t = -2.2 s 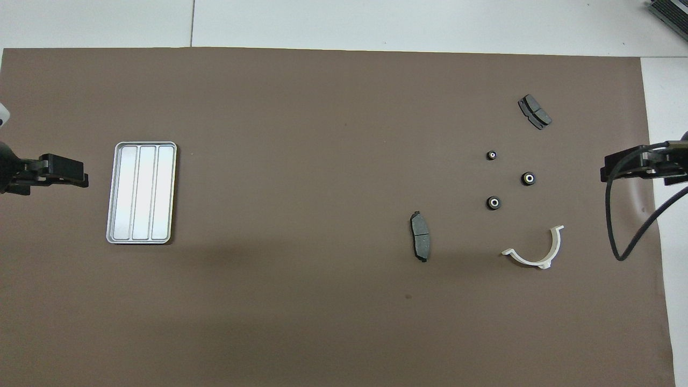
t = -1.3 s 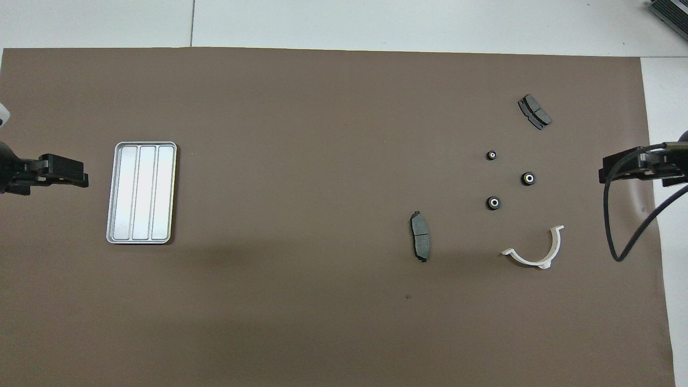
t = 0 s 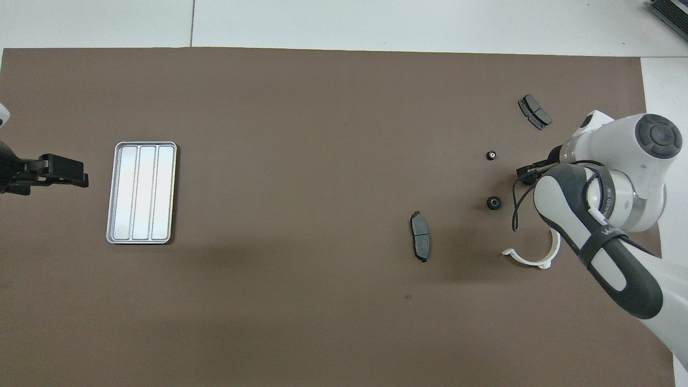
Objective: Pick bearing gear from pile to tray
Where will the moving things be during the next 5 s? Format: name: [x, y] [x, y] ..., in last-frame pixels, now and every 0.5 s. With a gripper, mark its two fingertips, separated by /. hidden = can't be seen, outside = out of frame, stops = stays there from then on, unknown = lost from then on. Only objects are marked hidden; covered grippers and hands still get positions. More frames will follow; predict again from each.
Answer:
black bearing gear: [528, 178] [528, 178] [528, 178] hidden hidden hidden hidden hidden [304, 184] stops
robot's left gripper: [81, 180]/[25, 188] [81, 180]/[25, 188] [80, 180]/[24, 188] [79, 179]/[23, 188] [74, 178]/[19, 187] [73, 171]/[17, 180] [84, 166]/[28, 174] [123, 160]/[69, 168] [196, 149]/[146, 156] [251, 143]/[205, 149] [306, 145]/[267, 151]
robot's right gripper: [547, 168]/[521, 174] [535, 171]/[515, 177] [532, 172]/[518, 176] [522, 167]/[508, 168] [425, 158]/[410, 155] [337, 180]/[323, 176] [313, 177]/[299, 174] [345, 171]/[308, 158] [467, 150]/[425, 144] [514, 165]/[479, 177] [510, 186]/[479, 200]

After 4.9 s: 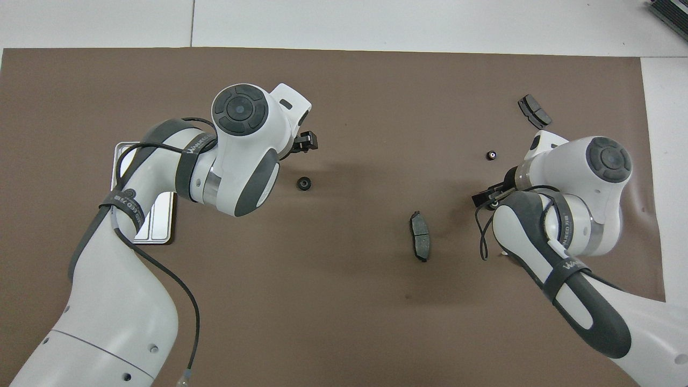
black bearing gear: [304, 184] [304, 184] hidden hidden hidden [235, 147] [151, 142] [141, 170] [140, 181] [140, 181] hidden
black bearing gear: [493, 203] [493, 203] [493, 203] [493, 200] hidden hidden hidden hidden hidden [317, 202] [317, 202]
robot's left gripper: [302, 146]/[264, 152] [315, 155]/[279, 159] [317, 168]/[285, 171] [311, 174]/[291, 176] [307, 178]/[294, 179] [268, 149]/[254, 152] [159, 134]/[145, 135] [147, 162]/[133, 162] [145, 172]/[123, 172] [170, 147]/[131, 150] [286, 153]/[248, 158]
robot's right gripper: [510, 185]/[478, 199] [504, 198]/[485, 206] [505, 200]/[486, 208] [501, 202]/[490, 207] [510, 178]/[496, 179] [486, 160]/[470, 158] [386, 159]/[372, 153] [324, 186]/[311, 180] [326, 206]/[309, 201] [380, 181]/[342, 169] [489, 142]/[447, 136]

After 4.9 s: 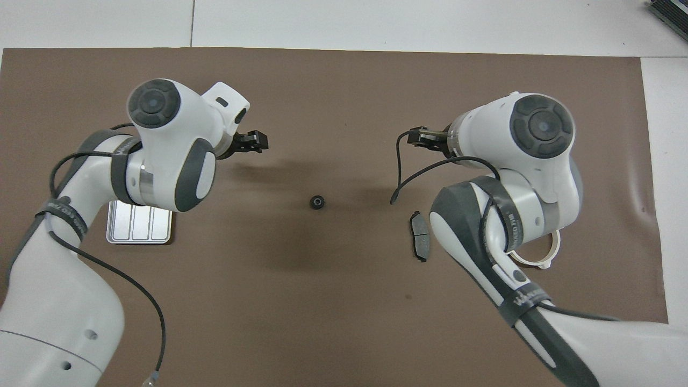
black bearing gear: [317, 202] [317, 202] [317, 202] [317, 202] hidden [267, 167] [203, 152] [146, 197] [157, 218] [157, 218] hidden
small black bearing gear: hidden [491, 156] [491, 156] [491, 156] [491, 156] hidden hidden hidden hidden [313, 186] [313, 186]
robot's left gripper: [273, 150]/[235, 155] [325, 164]/[290, 165] [328, 181]/[302, 181] [324, 194]/[308, 193] [320, 198]/[308, 198] [283, 164]/[271, 165] [186, 144]/[173, 145] [153, 188]/[141, 187] [160, 205]/[135, 203] [180, 179]/[141, 176] [294, 178]/[254, 179]
robot's right gripper: [477, 146]/[435, 138] [517, 139]/[479, 145] [509, 144]/[476, 153] [503, 152]/[487, 157] [501, 156]/[486, 161] [497, 149]/[489, 151] [459, 144]/[449, 144] [349, 168]/[339, 165] [319, 191]/[309, 188] [387, 159]/[349, 147] [503, 122]/[459, 112]

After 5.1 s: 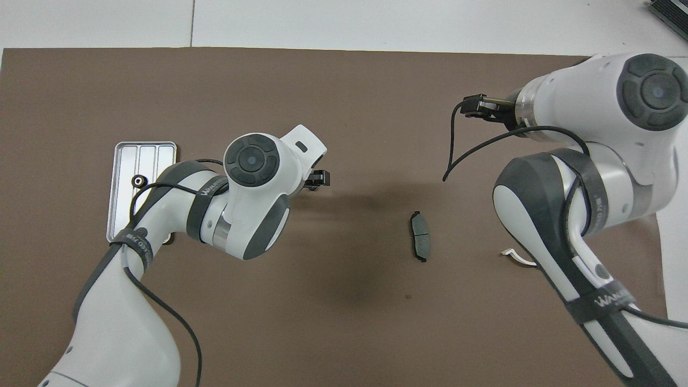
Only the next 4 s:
small black bearing gear: [313, 186] hidden hidden hidden hidden [197, 147] [154, 173] [125, 201] [128, 211]
robot's left gripper: [315, 179]/[276, 180] [327, 174]/[294, 174] [321, 176]/[296, 175] [312, 183]/[302, 182] [306, 184]/[297, 184] [227, 141]/[217, 143] [144, 158]/[135, 158] [127, 198]/[117, 197] [123, 184]/[87, 179]
robot's right gripper: [516, 123]/[470, 112] [585, 139]/[531, 123] outside/[632, 150] outside/[645, 170] outside/[637, 177] outside/[633, 187] outside/[628, 187] stops

